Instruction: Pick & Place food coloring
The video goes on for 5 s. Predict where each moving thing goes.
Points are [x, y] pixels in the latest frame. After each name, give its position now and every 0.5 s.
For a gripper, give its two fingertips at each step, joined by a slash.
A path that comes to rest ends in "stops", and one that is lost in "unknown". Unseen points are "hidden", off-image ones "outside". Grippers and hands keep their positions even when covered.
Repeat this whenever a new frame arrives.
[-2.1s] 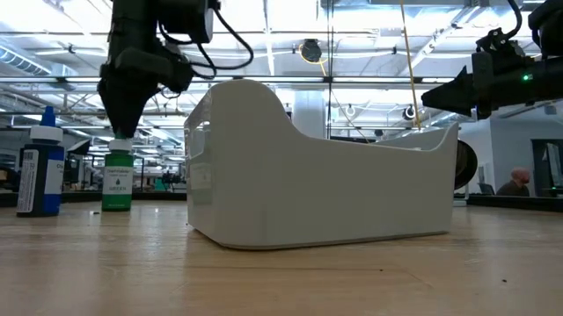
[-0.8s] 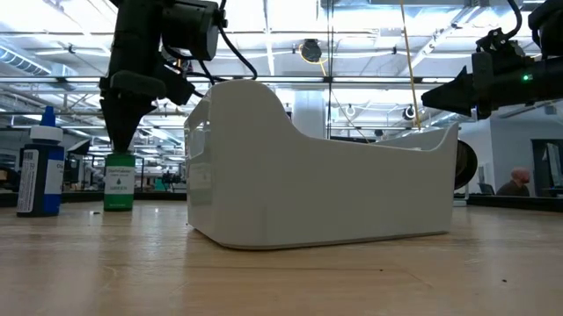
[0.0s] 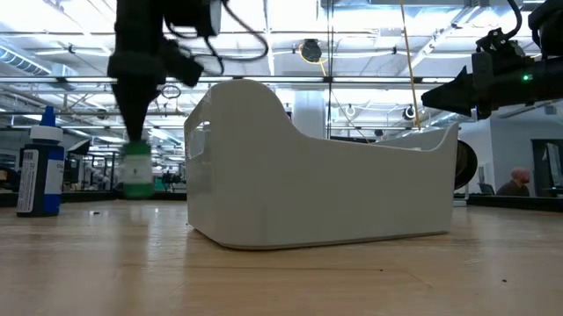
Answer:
green food coloring bottle: [136, 158] [193, 45] [225, 29] [236, 68] [248, 107] [259, 136] [267, 151] [270, 155] [271, 156] stops
robot's left gripper: [134, 143]/[134, 143] [194, 37]/[194, 29] [219, 17]/[211, 4] [233, 48]/[223, 38] [258, 86]/[249, 80] [257, 122]/[249, 118] [262, 133]/[254, 130] [264, 133]/[256, 131] [266, 133]/[259, 129] [270, 122]/[265, 117] [227, 89]/[221, 84]

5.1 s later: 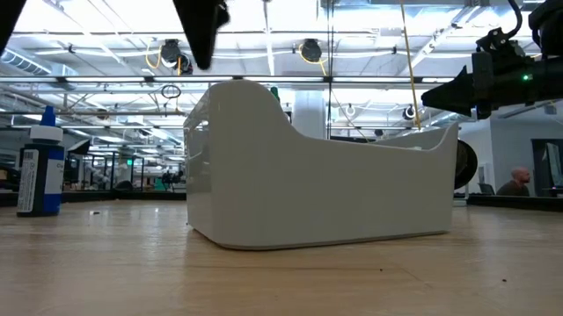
blue food coloring bottle: [42, 165] [42, 165] [42, 165] [42, 165] [42, 165] [42, 165] [111, 98] [177, 42] [228, 58] [211, 88] [209, 130]
robot's left gripper: [206, 75]/[203, 69] [109, 74]/[111, 70] [46, 129]/[66, 127] [43, 147]/[64, 147] [36, 147]/[54, 146] [43, 147]/[57, 147] [60, 137]/[69, 135] [178, 23]/[184, 9] [227, 43]/[229, 30] [213, 70]/[215, 60] [217, 103]/[220, 95]

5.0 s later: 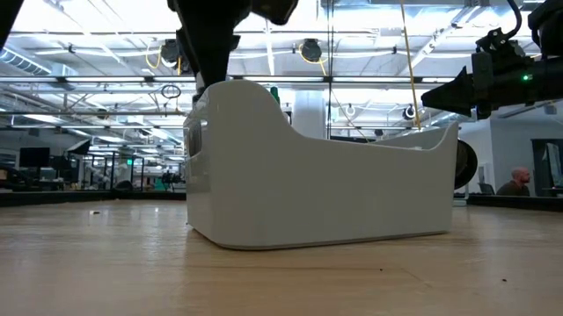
robot's left gripper: [217, 103]/[220, 95] [214, 129]/[216, 123] [228, 127]/[231, 120] [226, 129]/[228, 123] [217, 139]/[222, 133] [205, 130]/[214, 104] [138, 33]/[153, 11] outside outside outside outside

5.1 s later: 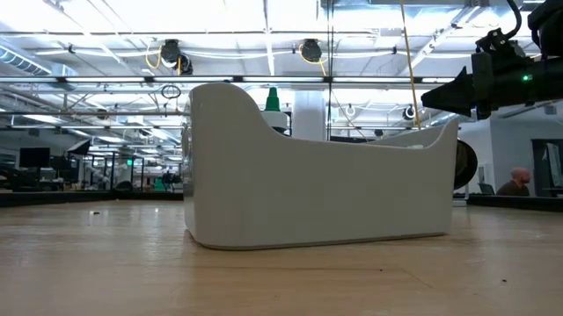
black food coloring bottle: hidden hidden hidden hidden [41, 23] [129, 14] [249, 11] [263, 62] [272, 113] [272, 125] [269, 142]
robot's left gripper: outside outside outside outside outside outside outside [262, 43]/[270, 26] [268, 84]/[277, 72] [269, 88]/[278, 77] [267, 115]/[276, 107]

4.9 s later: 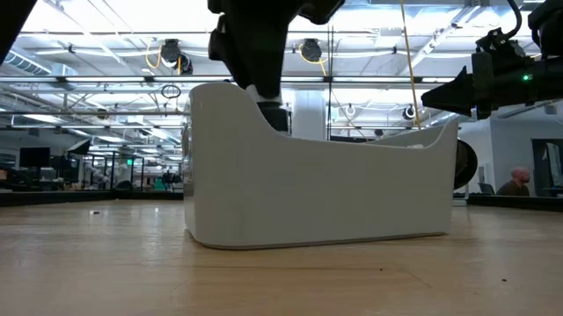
black food coloring bottle: [268, 140] [274, 149] [287, 150] [292, 151] stops
robot's left gripper: [262, 111]/[270, 102] [263, 128]/[272, 120] [271, 132]/[287, 118] [265, 136]/[294, 112] [254, 69]/[282, 19] outside outside outside outside outside outside

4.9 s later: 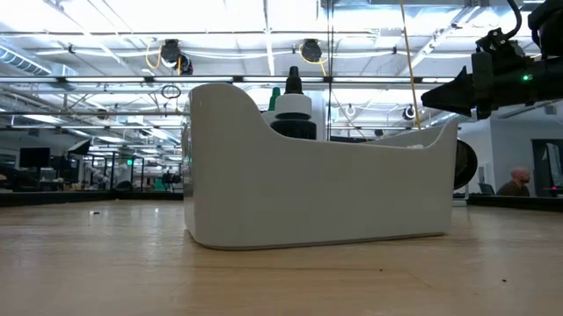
violet food coloring bottle: hidden hidden [103, 4] [191, 14] [227, 13] [228, 28] [228, 81] [231, 127] [238, 142] [244, 144] [249, 145]
robot's left gripper: outside outside outside [228, 1]/outside [224, 7]/outside [232, 12]/outside [234, 59]/[244, 43] [235, 111]/[245, 104] [242, 115]/[254, 110] [247, 122]/[259, 116] [241, 133]/[265, 124]

